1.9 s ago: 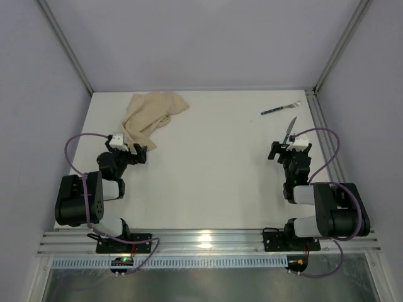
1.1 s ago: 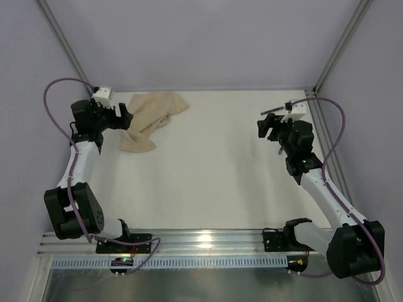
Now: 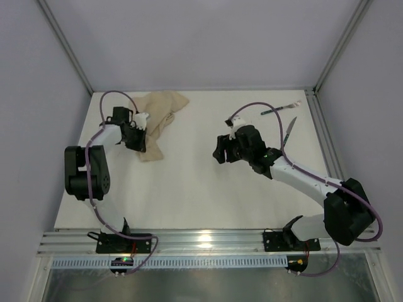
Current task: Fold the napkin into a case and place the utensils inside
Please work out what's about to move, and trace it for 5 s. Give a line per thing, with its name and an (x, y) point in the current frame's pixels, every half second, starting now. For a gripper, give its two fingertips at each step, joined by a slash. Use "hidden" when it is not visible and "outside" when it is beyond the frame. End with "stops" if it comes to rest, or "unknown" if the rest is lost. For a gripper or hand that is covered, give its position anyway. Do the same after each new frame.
beige cloth napkin: (154, 119) (164, 136) (161, 130) (158, 125) (163, 135) (181, 181) (181, 178) (178, 158) (177, 151) stops
robot's left gripper: (146, 151)/(146, 151) (170, 168)/(170, 168) (172, 168)/(172, 168) (124, 136)/(137, 139) (109, 131)/(123, 135) (158, 176)/(166, 191) (157, 184)/(161, 195) (148, 146)/(158, 158) (146, 174)/(153, 186) (143, 172)/(150, 183) (139, 170)/(146, 182)
robot's right gripper: (215, 154)/(226, 151) (187, 173)/(199, 169) (183, 179)/(184, 179) (157, 138)/(157, 138) (173, 79)/(173, 79) (218, 140)/(218, 140) (222, 143)/(222, 143) (218, 148)/(218, 148) stops

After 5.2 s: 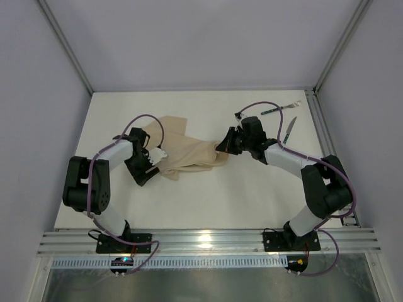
beige cloth napkin: (175, 150) (179, 147) (180, 146) (181, 149) (182, 125) (181, 100) (186, 130) (185, 164) (183, 155) (183, 150) (184, 148)
robot's left gripper: (136, 174)/(143, 185) (138, 177)/(138, 177) (117, 123)/(117, 123) (90, 118)/(90, 118) (107, 88)/(107, 88) (101, 68)/(101, 68) (130, 171)/(130, 171) (126, 198)/(126, 198) (125, 155)/(125, 155) (132, 136)/(132, 136) (134, 136)/(135, 136)
robot's right gripper: (217, 149)/(217, 149) (217, 148)/(217, 148) (231, 110)/(231, 110) (270, 106)/(270, 106) (233, 65)/(233, 65) (248, 52)/(248, 52) (244, 163)/(244, 163) (239, 189)/(239, 189) (234, 152)/(234, 152) (234, 137)/(234, 137) (234, 138)/(234, 138)

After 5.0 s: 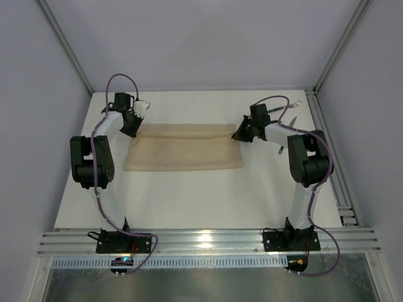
beige cloth napkin: (184, 148) (184, 147) (185, 146) (186, 147) (186, 148) (187, 148) (191, 169) stops
robot's left gripper: (134, 136)/(135, 136) (131, 130)/(139, 134) (130, 116)/(140, 121) (121, 135)/(133, 138) (125, 160)/(137, 162) (130, 165)/(133, 166) (133, 185)/(133, 185) (128, 156)/(134, 158) (133, 147)/(139, 149) (137, 149)/(141, 150) (139, 149)/(139, 149)
robot's right gripper: (234, 138)/(234, 138) (233, 133)/(237, 136) (235, 119)/(239, 123) (242, 129)/(249, 133) (238, 154)/(244, 157) (242, 165)/(242, 165) (250, 186)/(253, 186) (253, 157)/(255, 157) (246, 143)/(249, 144) (243, 145)/(246, 146) (244, 147)/(245, 147)

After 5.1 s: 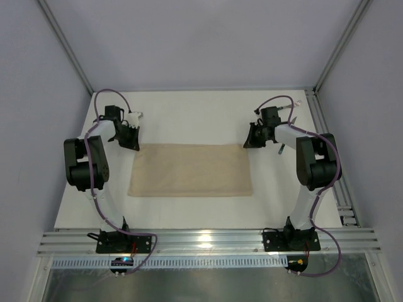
robot's left gripper: (139, 149)/(139, 149) (138, 146)/(139, 146) (136, 149)/(140, 150) (138, 150)/(139, 150) (138, 148)/(138, 148) (138, 147)/(138, 147) (142, 145)/(144, 145) (143, 145)/(143, 145) (141, 139)/(141, 139) (142, 132)/(142, 132) (146, 131)/(146, 131)

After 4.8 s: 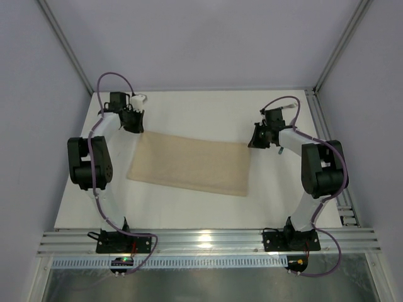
robot's left gripper: (143, 131)/(143, 131) (149, 133)/(149, 133) (149, 133)/(149, 133) (149, 129)/(149, 129) (150, 128)/(150, 128) (150, 123)/(150, 123) (153, 121)/(153, 121) (151, 123)/(156, 124) (135, 126)/(144, 128) (128, 152)/(137, 153) (133, 160)/(134, 160)
robot's right gripper: (249, 146)/(249, 146) (249, 146)/(254, 147) (217, 119)/(220, 119) (191, 131)/(191, 131) (184, 131)/(184, 131) (183, 133)/(183, 133) (184, 133)/(184, 133) (197, 125)/(199, 125) (220, 132)/(225, 133) (237, 157)/(244, 159) (243, 160)/(247, 161)

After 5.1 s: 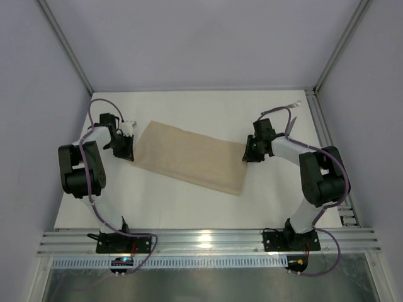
robot's left gripper: (134, 160)/(134, 160) (134, 178)/(135, 178) (140, 174)/(143, 175) (140, 182)/(141, 183) (140, 183)/(141, 183) (140, 176)/(144, 178) (150, 140)/(153, 141) (150, 137)/(152, 139) (146, 134)/(152, 136) (135, 166)/(142, 168) (133, 170)/(140, 172)
robot's right gripper: (243, 160)/(247, 161) (245, 146)/(251, 147) (198, 171)/(198, 171) (210, 184)/(210, 184) (245, 186)/(245, 186) (258, 171)/(258, 171) (240, 138)/(240, 138) (239, 140)/(239, 140) (249, 145)/(258, 149) (246, 183)/(254, 187) (244, 185)/(247, 187)

